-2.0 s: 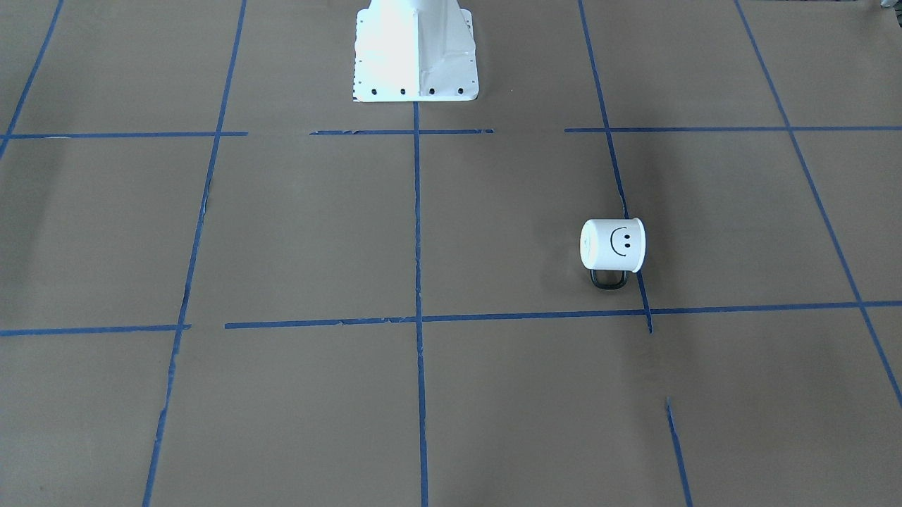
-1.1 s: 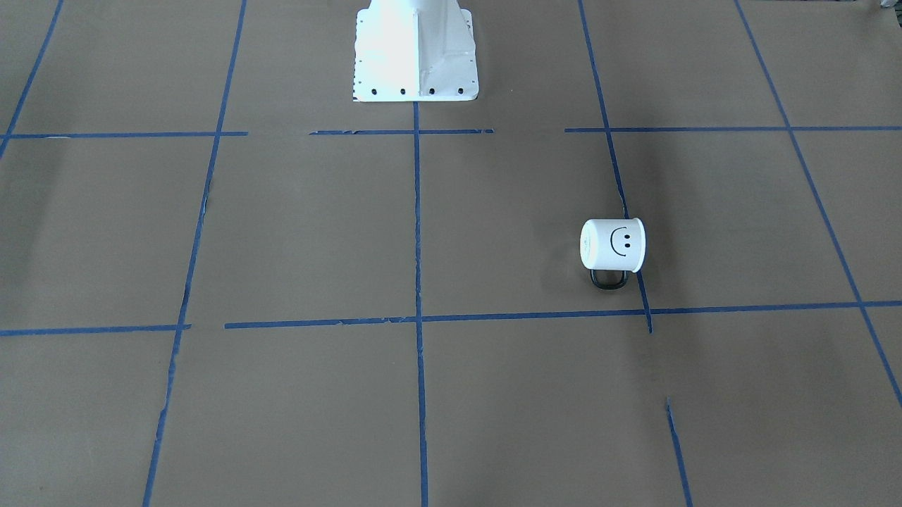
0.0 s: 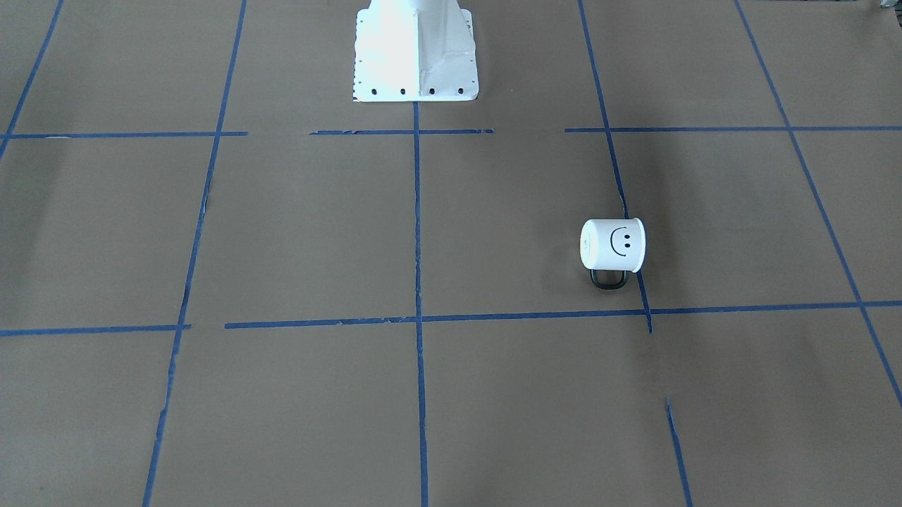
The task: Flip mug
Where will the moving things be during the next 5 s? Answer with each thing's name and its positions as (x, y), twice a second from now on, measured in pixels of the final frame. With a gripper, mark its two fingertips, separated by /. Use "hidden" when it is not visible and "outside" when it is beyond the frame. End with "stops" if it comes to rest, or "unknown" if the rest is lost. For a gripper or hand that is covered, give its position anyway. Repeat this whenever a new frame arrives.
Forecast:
white smiley mug with black handle: (613, 249) (613, 249) (613, 249) (613, 249) (613, 249) (613, 249) (613, 249) (612, 246) (610, 240) (601, 231) (558, 248)
black two-finger gripper: outside outside outside (726, 222)/(750, 234) (689, 218)/(706, 235) (653, 214)/(662, 235) (631, 220)/(645, 237) (617, 224)/(631, 236) (611, 226)/(618, 232) (604, 216)/(611, 222) (555, 237)/(562, 240)

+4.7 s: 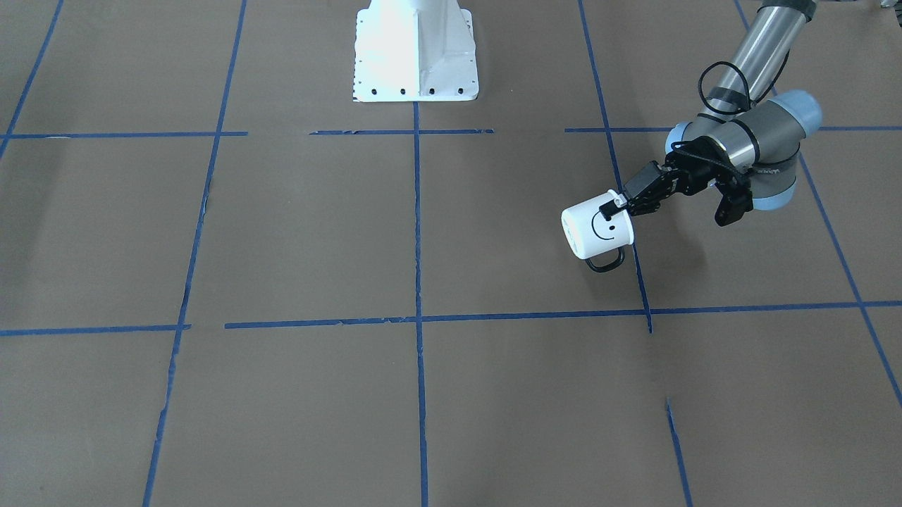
white smiley mug with black handle: (598, 228) (539, 258) (488, 273) (458, 253) (435, 240) (426, 235) stops
black two-finger gripper: (602, 213)/(609, 218) (533, 248)/(540, 251) (473, 269)/(480, 268) (434, 254)/(441, 249) (407, 245)/(415, 239) (394, 236)/(411, 229) (387, 222)/(422, 215) (381, 209)/(433, 200) (392, 199)/(459, 189) (424, 196)/(498, 187) outside

